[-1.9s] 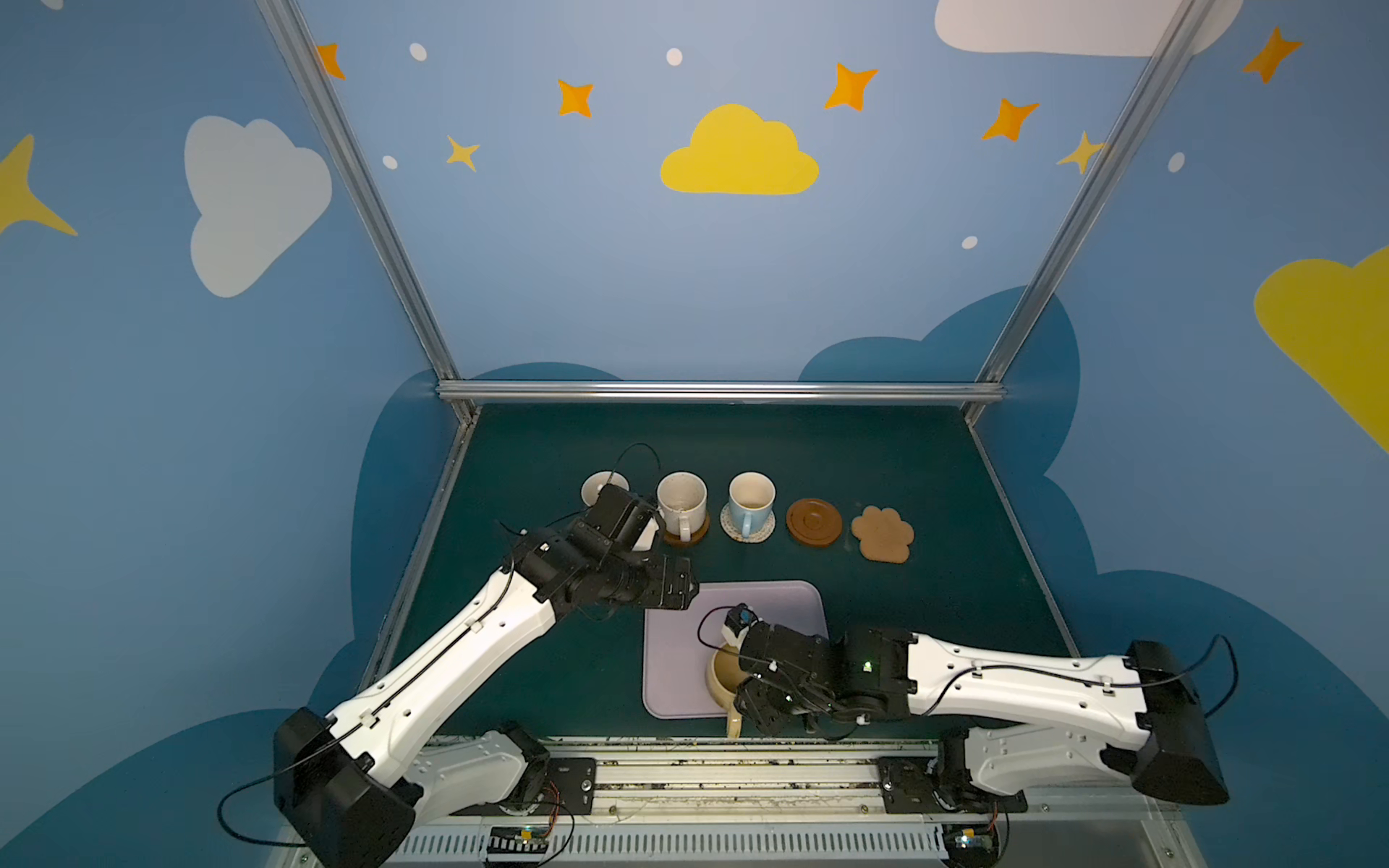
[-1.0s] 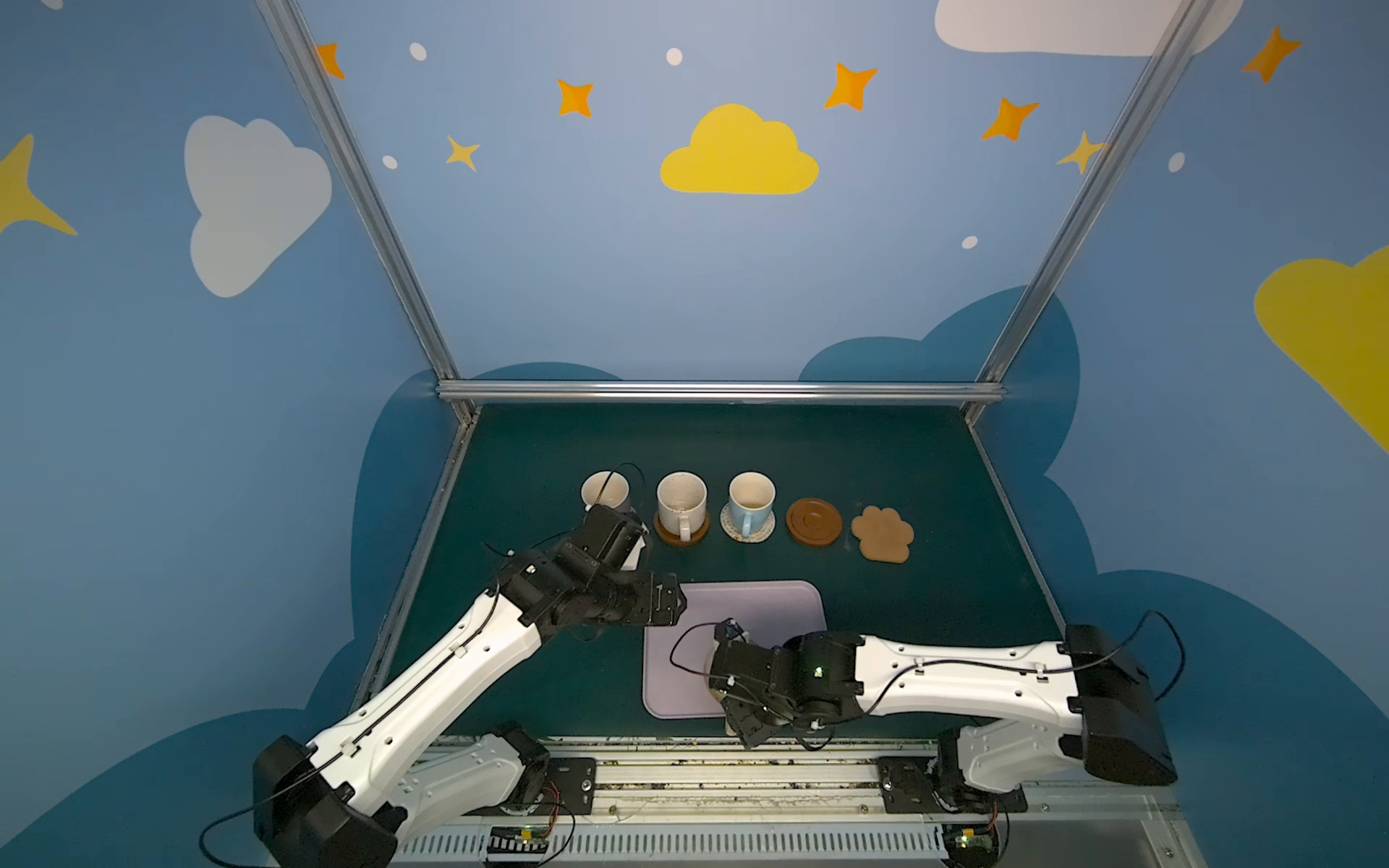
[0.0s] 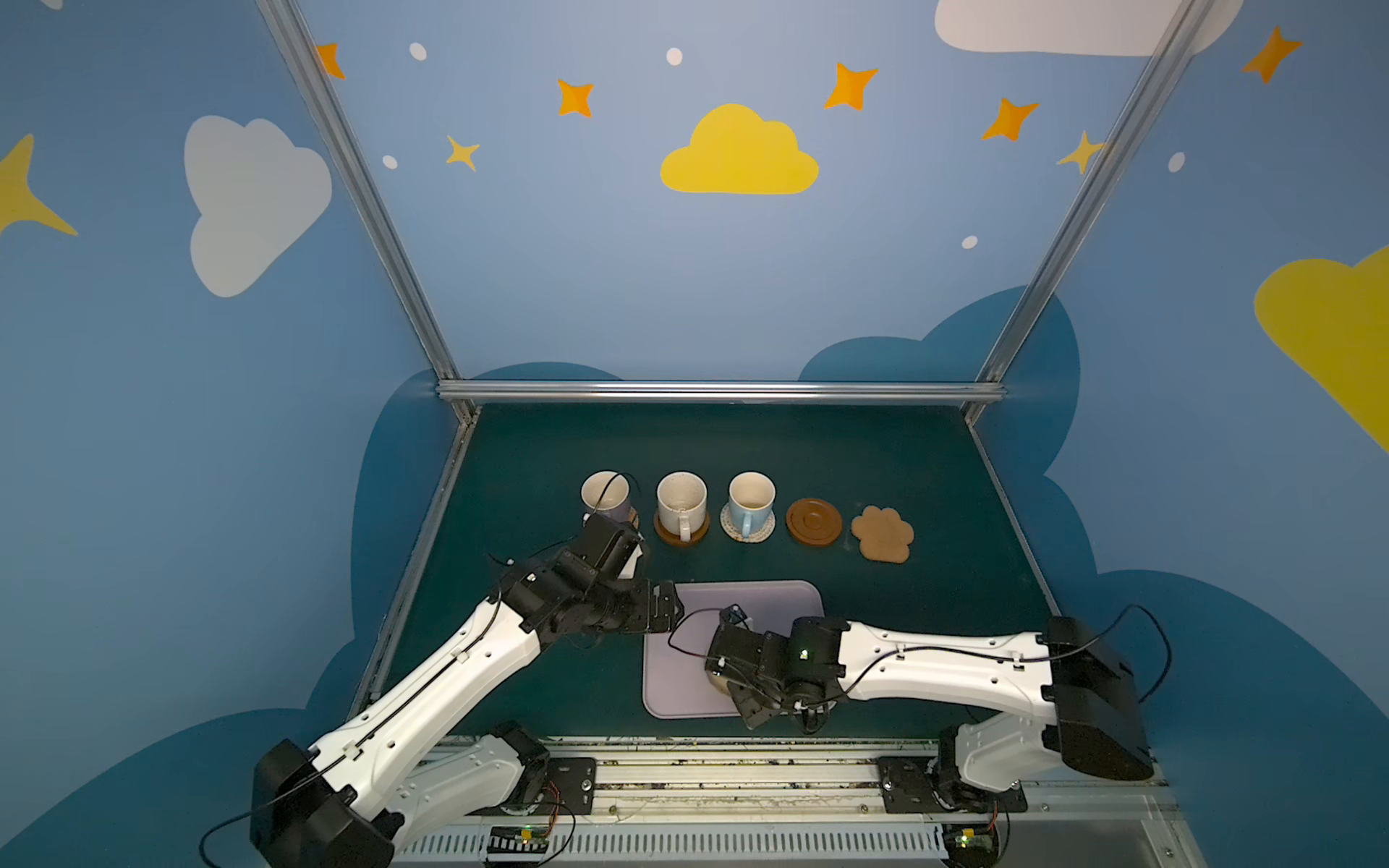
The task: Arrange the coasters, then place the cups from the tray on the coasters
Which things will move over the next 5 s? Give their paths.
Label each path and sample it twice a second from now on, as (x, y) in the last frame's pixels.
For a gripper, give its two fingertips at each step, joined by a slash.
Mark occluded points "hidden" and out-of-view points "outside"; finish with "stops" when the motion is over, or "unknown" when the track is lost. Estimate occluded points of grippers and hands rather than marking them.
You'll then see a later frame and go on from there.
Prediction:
tan mug: (731, 671) (729, 664) (726, 661) (725, 658) (725, 650) (723, 649) (721, 651) (720, 652) (719, 650) (726, 622) (738, 578)
left gripper: (677, 621)/(684, 603) (675, 625)/(684, 608) (677, 623)/(684, 608) (677, 621)/(686, 606) (681, 615)/(690, 600) (681, 614)/(690, 601) (679, 618)/(688, 605) (675, 620)/(684, 606) (670, 617)/(679, 602) (679, 600)/(686, 584) (696, 573)/(701, 554)
right gripper: (734, 703)/(747, 701) (731, 699)/(744, 697) (730, 695)/(743, 693) (729, 693)/(742, 690) (731, 685)/(744, 683) (731, 684)/(744, 681) (729, 686)/(742, 684) (726, 687)/(740, 685) (725, 686)/(738, 684) (731, 659)/(744, 657) (742, 615)/(755, 612)

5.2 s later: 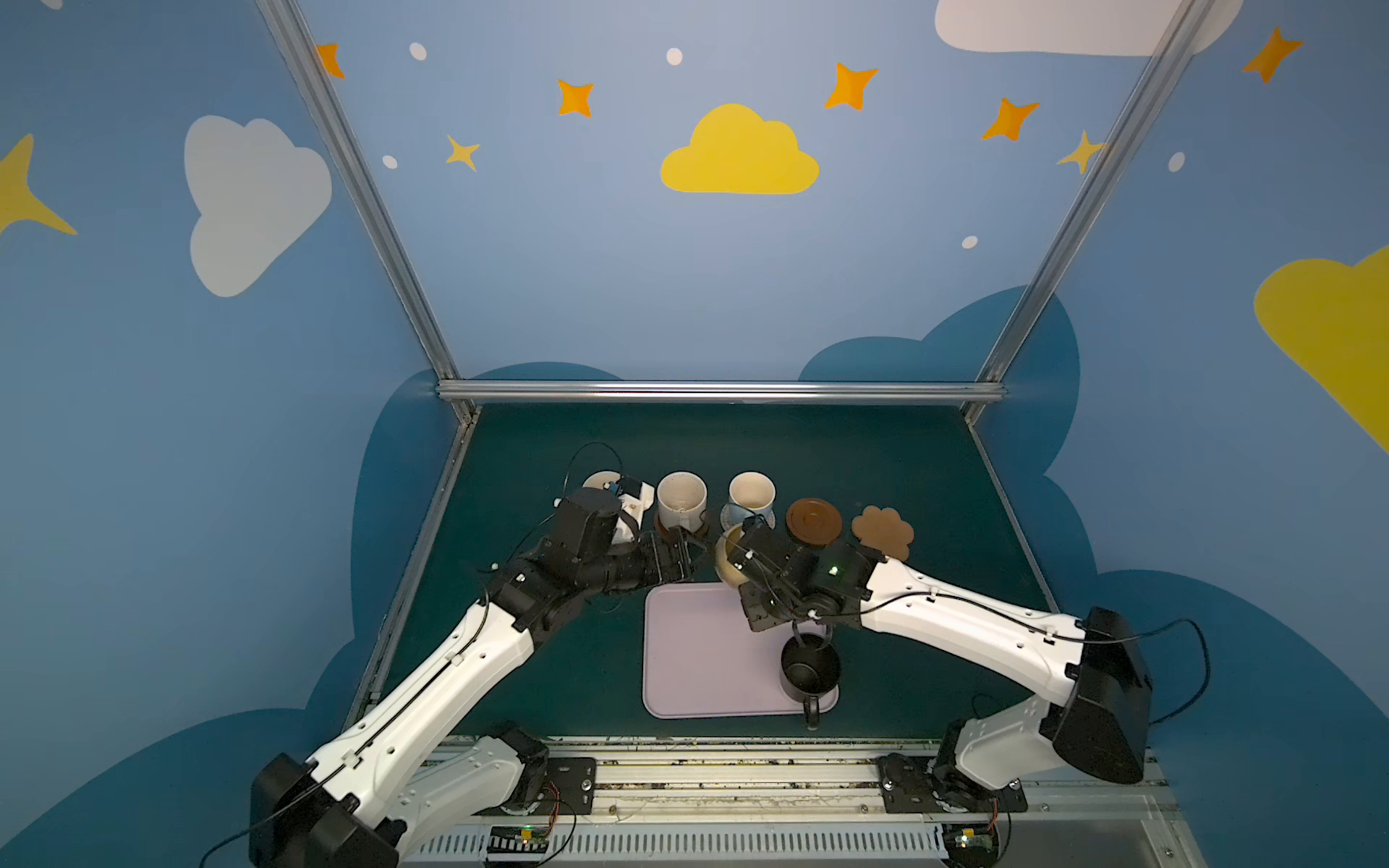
tan mug: (742, 560) (790, 514) (820, 501) stops
left gripper: (703, 562)/(708, 542) (738, 516)/(744, 499) (770, 503)/(777, 486) (779, 506)/(784, 490) stops
right gripper: (747, 597)/(760, 595) (792, 551)/(805, 549) (818, 534)/(831, 534) stops

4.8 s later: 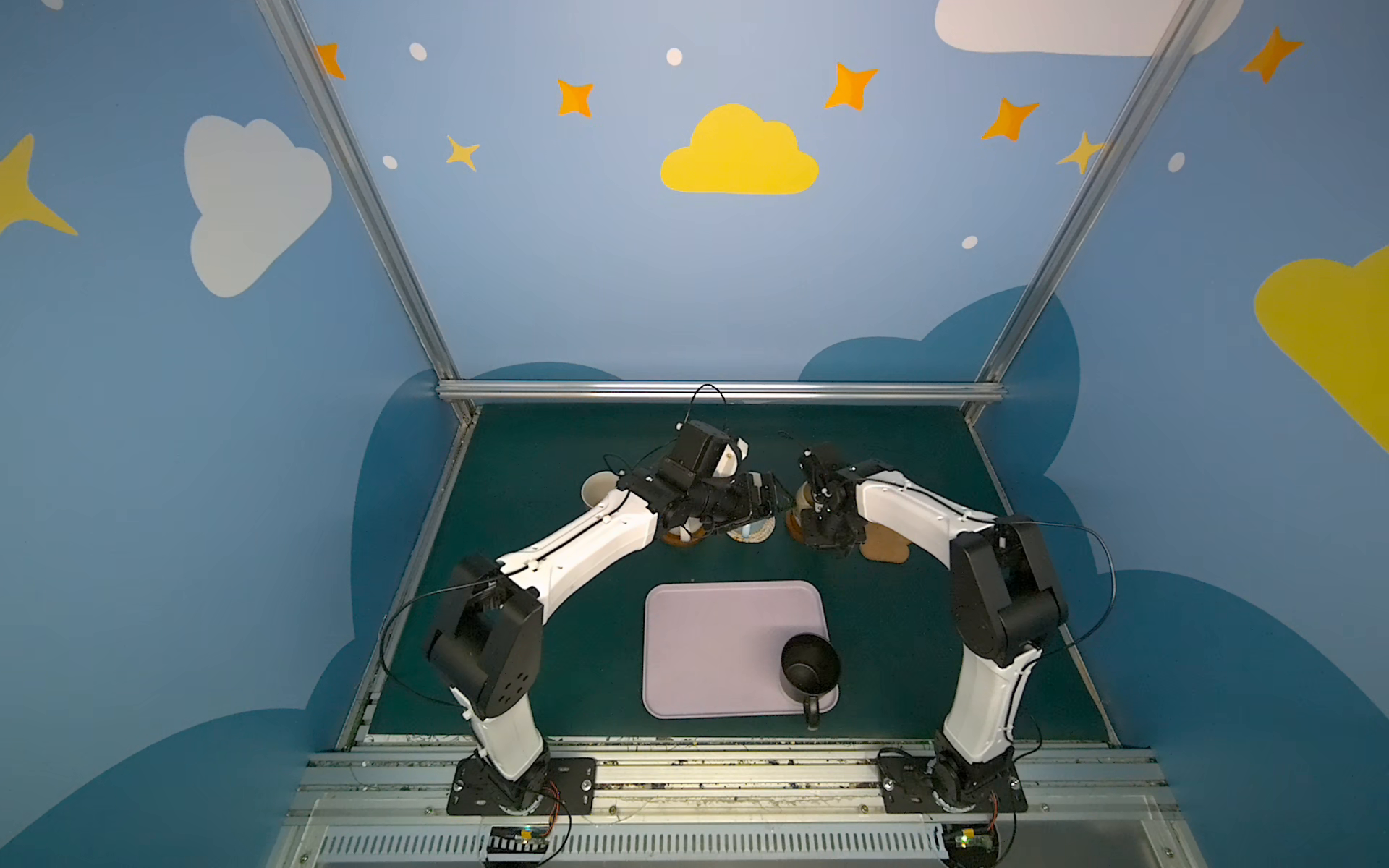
left gripper: (784, 510)/(788, 495) (784, 512)/(790, 497) (784, 512)/(790, 499) (782, 512)/(789, 498) (780, 510)/(787, 494) (774, 513)/(778, 495) (767, 537)/(772, 518) (755, 564)/(765, 547) (743, 590)/(759, 576) (736, 606)/(755, 593) (738, 610)/(757, 597)
right gripper: (816, 540)/(829, 540) (816, 540)/(829, 540) (814, 540)/(833, 540) (812, 540)/(836, 540) (812, 540)/(840, 540) (812, 542)/(844, 542) (811, 590)/(841, 588) (804, 639)/(834, 638) (796, 688)/(827, 688) (797, 711)/(824, 709) (803, 707)/(818, 707)

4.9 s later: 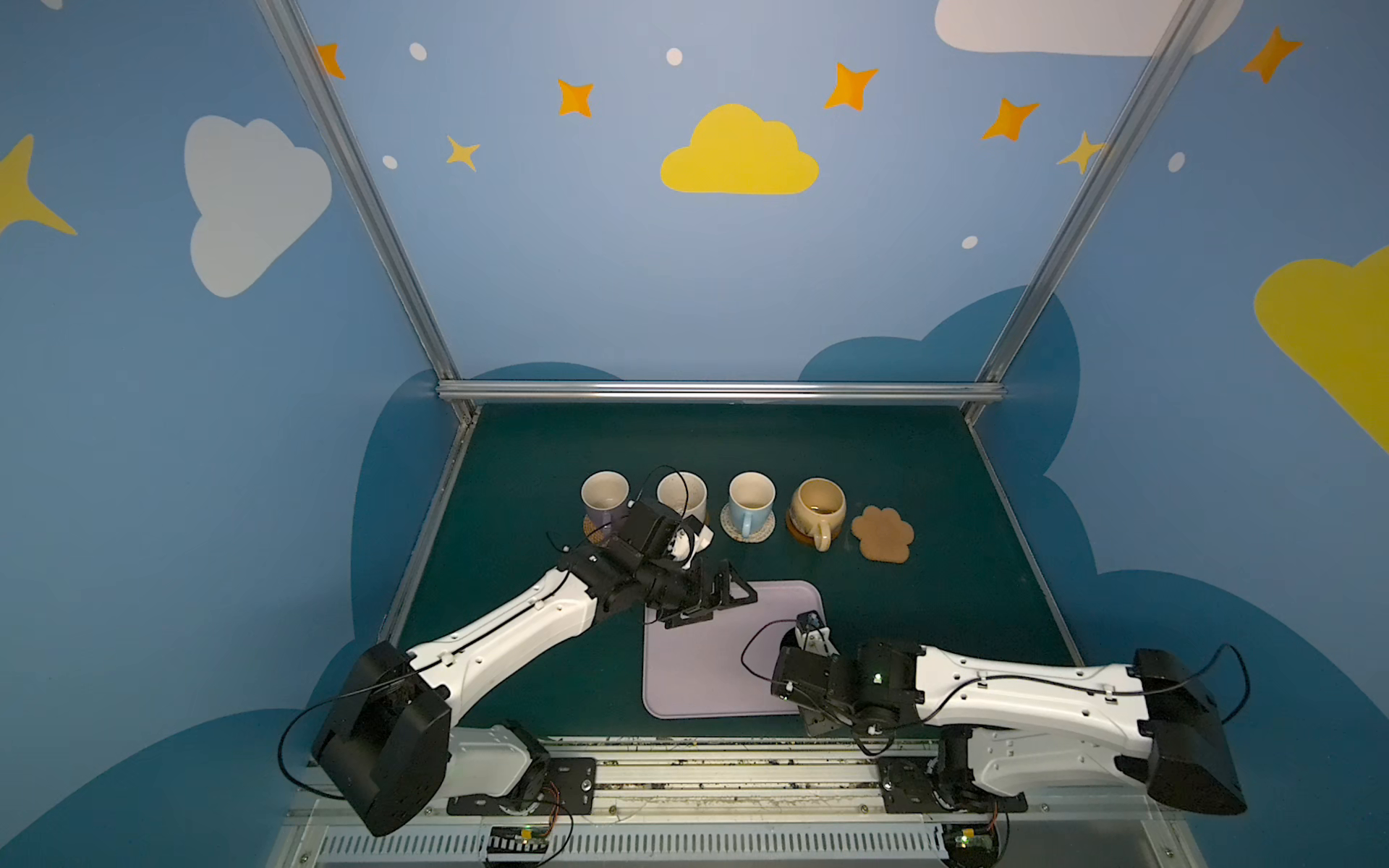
black mug: (807, 662) (803, 655) (802, 651) (802, 634) (839, 585) (876, 554) (899, 537) (900, 523) (899, 507) stops
left gripper: (738, 610)/(757, 597) (738, 610)/(757, 597) (739, 603)/(759, 590) (743, 594)/(761, 581) (758, 561)/(774, 545) (788, 546)/(805, 529) (808, 541)/(824, 526) (820, 532)/(836, 516) stops
right gripper: (803, 707)/(818, 707) (801, 701)/(814, 701) (799, 698)/(812, 698) (800, 681)/(813, 681) (836, 630)/(849, 630) (875, 594)/(889, 594) (897, 574)/(910, 574) (900, 557)/(913, 557) (897, 540)/(910, 540) stops

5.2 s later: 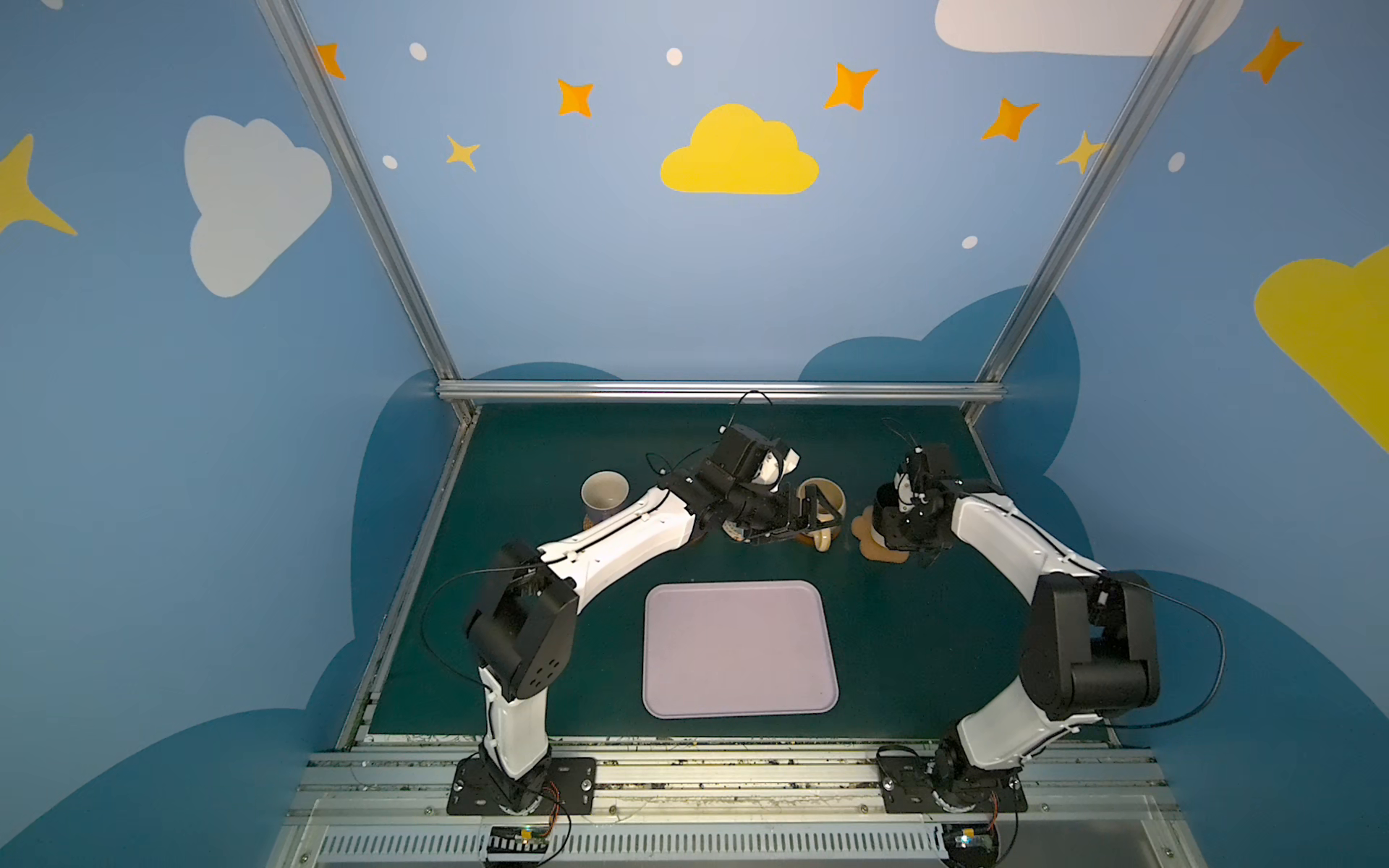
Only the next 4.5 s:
left gripper: (827, 532)/(842, 516) (827, 530)/(842, 515) (827, 529)/(842, 514) (826, 528)/(841, 513) (785, 533)/(793, 517) (710, 543)/(704, 527) (641, 552)/(620, 537) (616, 559)/(562, 546) (598, 548)/(522, 543) (593, 553)/(519, 551)
right gripper: (896, 542)/(909, 542) (896, 546)/(909, 546) (894, 547)/(913, 547) (887, 545)/(919, 546) (884, 546)/(924, 548) (885, 552)/(927, 554) (885, 558)/(930, 560) (879, 562)/(935, 558) (890, 553)/(955, 550) (890, 553)/(957, 551)

